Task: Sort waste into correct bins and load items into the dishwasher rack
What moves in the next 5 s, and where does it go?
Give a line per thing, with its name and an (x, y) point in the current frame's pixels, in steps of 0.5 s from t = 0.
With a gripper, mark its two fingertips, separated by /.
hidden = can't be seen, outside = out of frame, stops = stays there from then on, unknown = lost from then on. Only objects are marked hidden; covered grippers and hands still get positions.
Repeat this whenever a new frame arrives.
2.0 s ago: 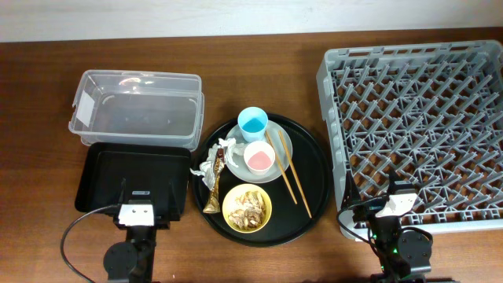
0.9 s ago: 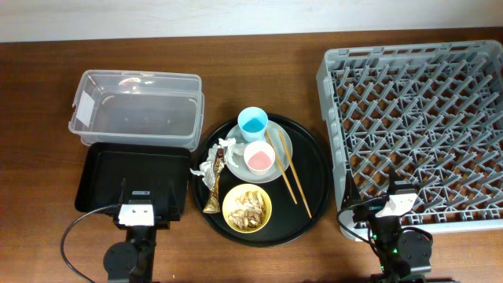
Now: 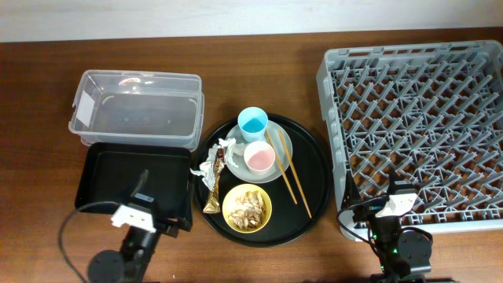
robot's left gripper: (147, 171)/(190, 184) (151, 145)/(193, 157) (178, 175)/(178, 175) (196, 188)/(204, 188) (215, 196)/(215, 196) (220, 184)/(221, 184) (214, 184)/(215, 184) (209, 182)/(214, 182) (211, 183)/(216, 183) (205, 182)/(214, 182) (209, 178)/(218, 179)

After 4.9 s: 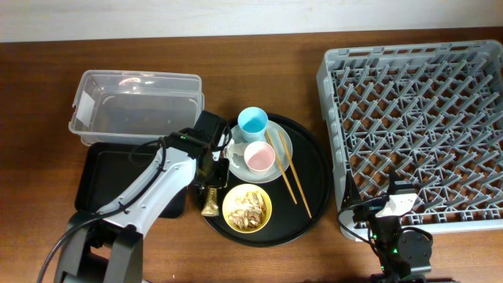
gold wrapper: (214, 184) (214, 185) (214, 185) (193, 162) (173, 139) (154, 123) (149, 118) (152, 131) stops
robot's left gripper: (209, 178)/(218, 179) (210, 177)/(219, 178) (209, 183)/(218, 183) (212, 188)/(212, 188) (196, 118)/(196, 118) (149, 111)/(149, 111) (140, 110)/(158, 97) (152, 141)/(179, 129) (199, 163)/(228, 158) (206, 164)/(233, 159) (209, 160)/(238, 154)

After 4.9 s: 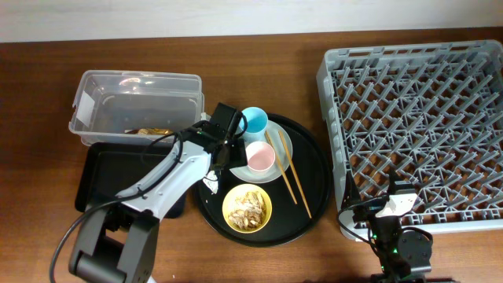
crumpled white napkin: (216, 164) (216, 168) (215, 169) (215, 169) (215, 170) (215, 170) (215, 170) (215, 170) (215, 171) (215, 177) (215, 179)
robot's left gripper: (208, 159)/(238, 154) (213, 160)/(235, 156) (213, 160)/(233, 156) (219, 154)/(228, 152) (209, 148)/(236, 143) (216, 141)/(232, 138) (221, 145)/(232, 143) (229, 149)/(230, 149) (223, 144)/(223, 144) (211, 171)/(214, 171) (202, 170)/(225, 167)

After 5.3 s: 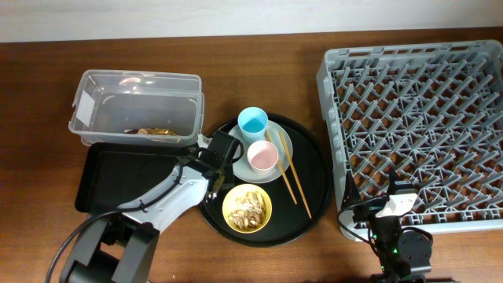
crumpled white napkin: (215, 180) (215, 180) hidden (152, 108) (163, 118) stops
robot's left gripper: (202, 175)/(222, 173) (211, 173)/(211, 173) (187, 126)/(187, 126) (151, 104)/(151, 104) (150, 112)/(174, 101) (187, 147)/(189, 146) (253, 198)/(263, 200) (264, 205)/(278, 211) (265, 211)/(274, 215) (268, 212)/(271, 214) (265, 210)/(265, 210)

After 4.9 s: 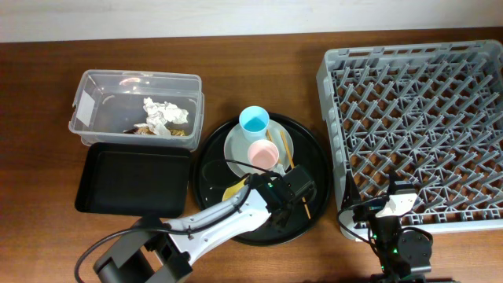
yellow bowl: (244, 203) (243, 202) (233, 194) (210, 177) (176, 165) (152, 159) (148, 172) (130, 164) (132, 160) (137, 164) (143, 167)
food scraps: hidden hidden hidden hidden (176, 167) (151, 161) (140, 181) (125, 183) stops
robot's left gripper: (266, 210)/(266, 210) (263, 210)/(265, 211) (263, 210)/(263, 210) (252, 194)/(252, 194) (187, 160)/(187, 160) (170, 147)/(170, 147) (152, 160)/(152, 160) (127, 157)/(127, 157) (124, 155)/(124, 155) (126, 156)/(126, 156) (133, 157)/(133, 157)

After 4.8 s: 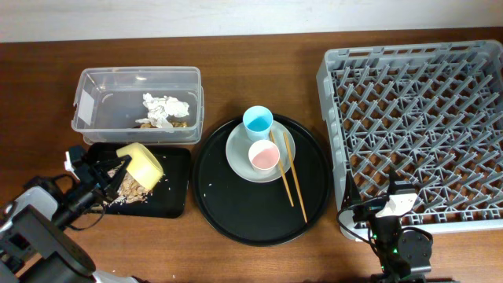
yellow bowl: (141, 166) (145, 168) (127, 148) (178, 177) (214, 196) (226, 201) (230, 203) stops
robot's left gripper: (129, 157)/(129, 157) (133, 157)/(133, 157) (129, 133)/(129, 133) (211, 172)/(211, 172) (239, 195)/(239, 195) (243, 196)/(243, 196) (235, 197)/(252, 199) (245, 149)/(269, 152) (241, 148)/(267, 150) (237, 146)/(258, 145) (246, 156)/(256, 156)

